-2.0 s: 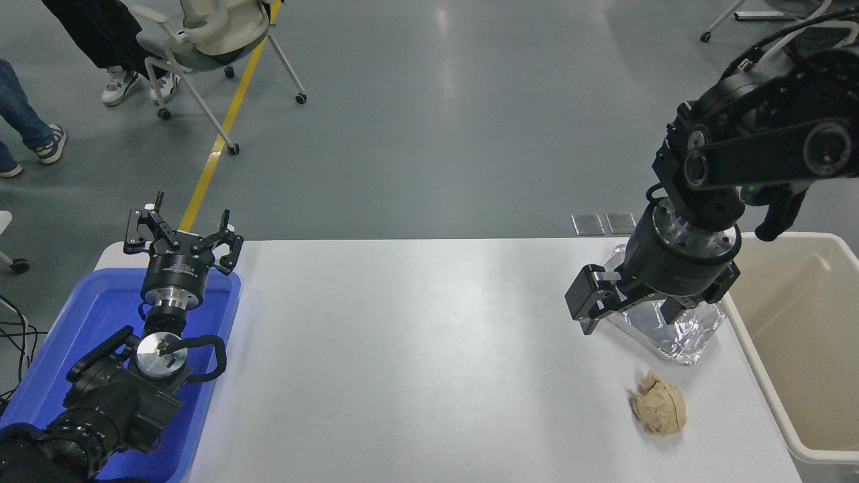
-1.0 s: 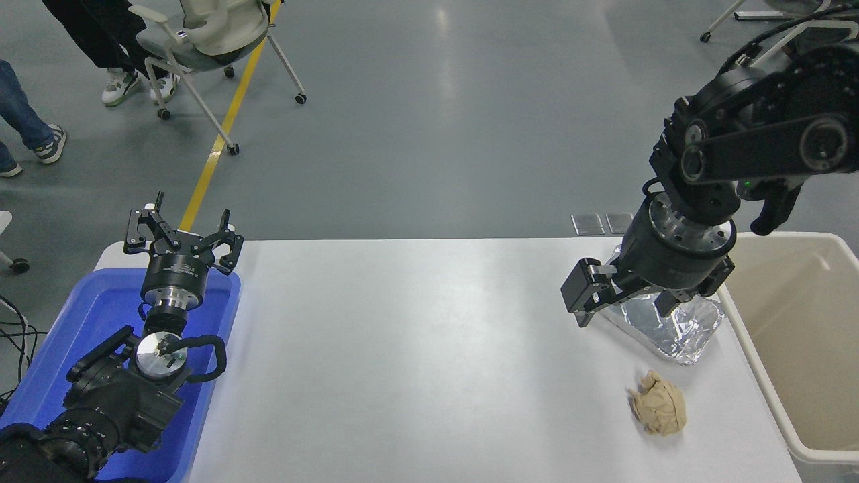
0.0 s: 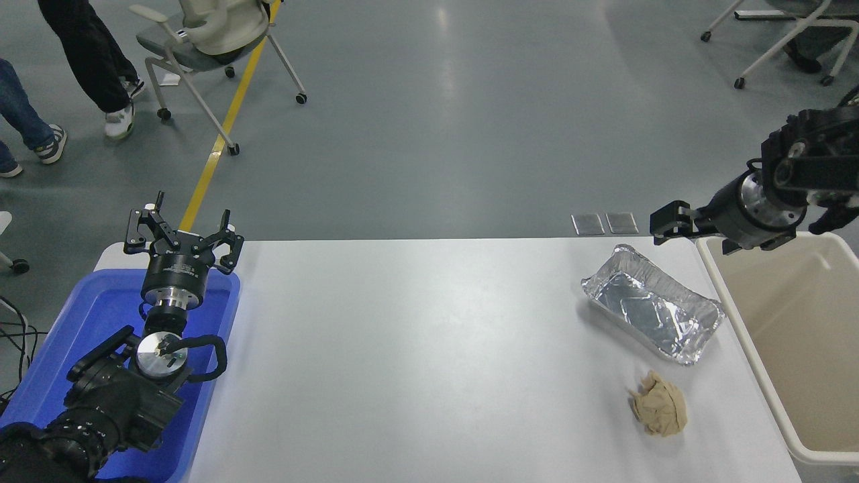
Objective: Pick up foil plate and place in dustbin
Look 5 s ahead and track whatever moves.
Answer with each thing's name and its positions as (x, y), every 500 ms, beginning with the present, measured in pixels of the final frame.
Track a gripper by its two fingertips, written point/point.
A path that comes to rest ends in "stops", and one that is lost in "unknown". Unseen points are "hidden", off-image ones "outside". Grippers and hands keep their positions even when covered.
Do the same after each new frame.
aluminium foil tray: (654, 305) (654, 305) (654, 305) (654, 305) (654, 305) (654, 305) (652, 303) (642, 300) (648, 267) (681, 222) (722, 191)
robot's right gripper: (669, 235)/(732, 246) (739, 238)/(801, 261) (732, 268)/(786, 300) (705, 297)/(753, 331) (686, 312)/(728, 345) (685, 325)/(718, 349) (697, 338)/(701, 341) (693, 338)/(693, 338) (707, 292)/(707, 292) (758, 236)/(758, 236) (798, 191)/(798, 191)

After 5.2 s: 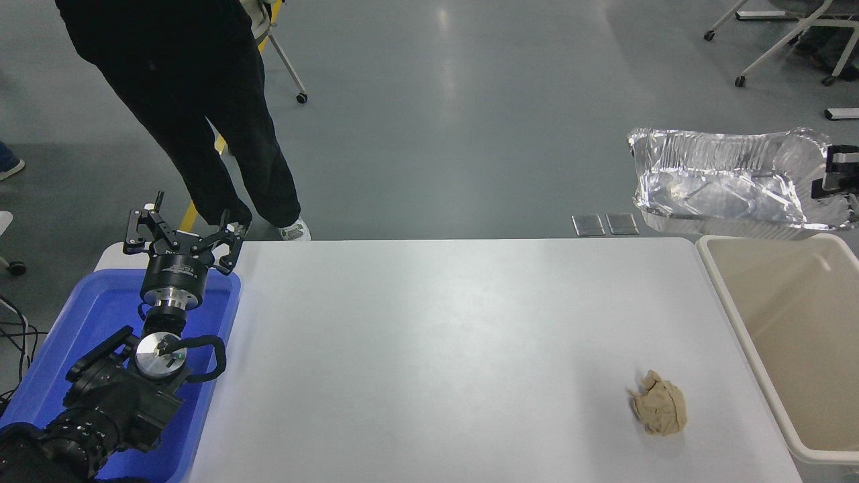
aluminium foil tray: (738, 181) (830, 104) (854, 83) hidden (841, 313) hidden hidden hidden hidden hidden hidden
robot's right gripper: (826, 187)/(826, 187) outside outside outside outside outside outside (848, 231)/outside (762, 154)/(799, 198) (727, 143)/(781, 170) (689, 152)/(753, 161)

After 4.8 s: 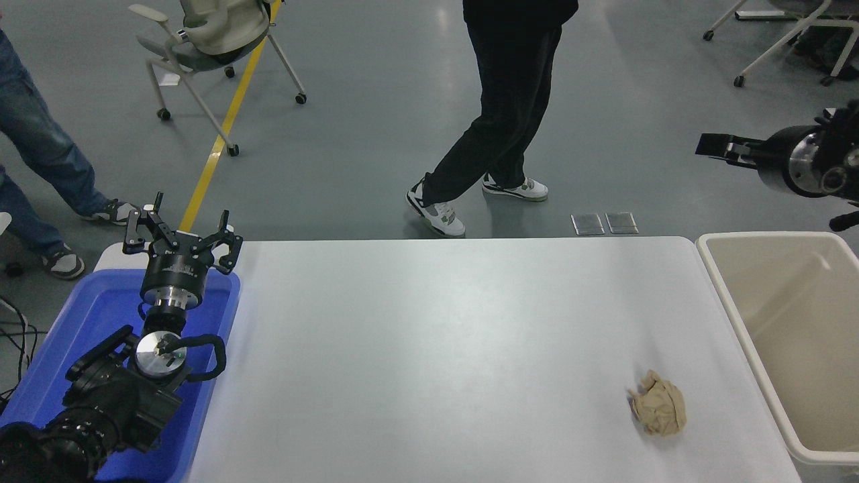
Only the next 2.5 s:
robot's right gripper: (709, 146)/(771, 162) (635, 174)/(699, 170) (571, 236)/(632, 219) (601, 285)/(670, 266) (616, 284)/(693, 272) unknown

